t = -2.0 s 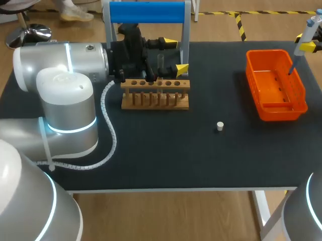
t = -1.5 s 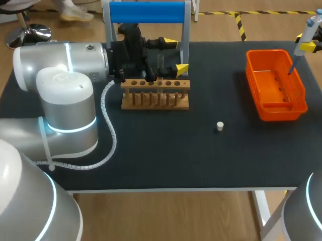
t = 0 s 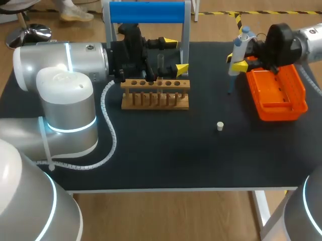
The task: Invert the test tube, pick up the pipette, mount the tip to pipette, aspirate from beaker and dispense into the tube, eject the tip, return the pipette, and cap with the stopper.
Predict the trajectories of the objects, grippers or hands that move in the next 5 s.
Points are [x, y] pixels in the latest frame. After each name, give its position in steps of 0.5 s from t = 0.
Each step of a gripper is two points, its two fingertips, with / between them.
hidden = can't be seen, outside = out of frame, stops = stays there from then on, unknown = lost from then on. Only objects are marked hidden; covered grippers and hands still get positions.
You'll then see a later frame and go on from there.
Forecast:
white and blue pipette: [238, 57] [235, 57] [211, 59] [193, 62] [185, 62] [182, 61] [178, 62] [176, 62] stops
robot's left gripper: [178, 44]/[188, 64] [178, 44]/[188, 64] [178, 44]/[188, 64] [178, 44]/[188, 64] [178, 44]/[188, 64] [178, 44]/[188, 64] [178, 44]/[188, 64] [180, 48]/[186, 60] [182, 51]/[184, 56] stops
robot's right gripper: [229, 66]/[226, 61] [227, 66]/[224, 60] [203, 67]/[200, 62] [184, 71]/[181, 65] [176, 70]/[174, 64] [172, 70]/[170, 64] [168, 70]/[167, 64] [165, 69]/[164, 63] [166, 69]/[164, 63] [190, 77]/[184, 57] [228, 57]/[226, 38]

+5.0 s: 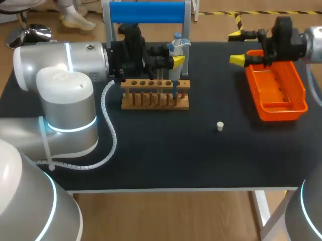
white and blue pipette: [176, 62] [176, 62] [176, 62] [176, 62] [176, 62] [172, 61] [152, 53] [122, 40] [111, 31] [112, 27] [112, 26]
robot's left gripper: [182, 51]/[184, 57] [182, 51]/[184, 57] [182, 51]/[184, 57] [182, 51]/[184, 57] [182, 51]/[184, 57] [182, 51]/[184, 57] [161, 43]/[164, 48] [124, 29]/[128, 34] [114, 15]/[118, 20] [116, 15]/[120, 19] [115, 13]/[120, 17]
robot's right gripper: [228, 57]/[226, 38] [211, 35]/[212, 19] [189, 25]/[192, 10] [181, 21]/[183, 6] stops

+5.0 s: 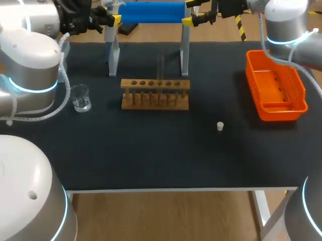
white and blue pipette: [112, 26] [112, 26] [113, 24] [118, 21] hidden hidden hidden hidden hidden hidden hidden
robot's left gripper: [115, 13]/[120, 17] [115, 13]/[120, 16] [116, 11]/[122, 13] [119, 7]/[125, 9] [121, 6]/[127, 8] [122, 5]/[128, 7] [122, 4]/[128, 5] [122, 7]/[129, 9] [122, 10]/[128, 11] stops

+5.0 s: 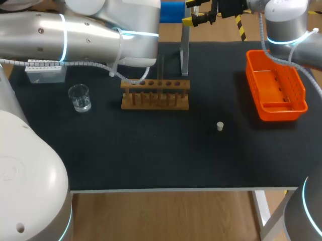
robot's left gripper: [123, 10]/[129, 11] [121, 8]/[128, 9] [121, 8]/[128, 10] [122, 9]/[129, 10] [122, 11]/[129, 12] [120, 11]/[133, 13] [114, 2]/[138, 6] [113, 1]/[135, 11] [116, 5]/[133, 19] [119, 10]/[130, 25] [123, 13]/[130, 29]

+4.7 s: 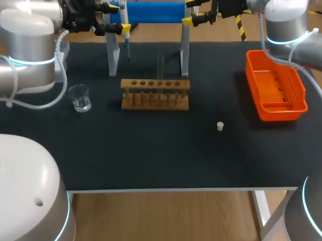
robot's left gripper: [120, 10]/[130, 25] [127, 22]/[132, 38] [141, 35]/[147, 53] [151, 42]/[154, 60] [156, 47]/[158, 65] [156, 49]/[159, 67] [164, 57]/[166, 75] [170, 60]/[172, 77] stops

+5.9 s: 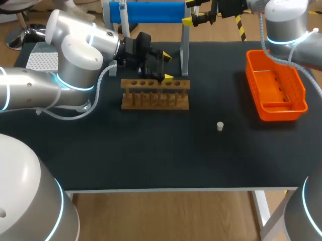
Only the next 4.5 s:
robot's right gripper: [181, 21]/[184, 6] [181, 21]/[184, 6] [189, 23]/[191, 7] [216, 43]/[221, 27] [227, 61]/[234, 43] [225, 69]/[231, 50] [230, 92]/[233, 74] [230, 112]/[231, 93] [225, 122]/[227, 104] [224, 129]/[227, 111]

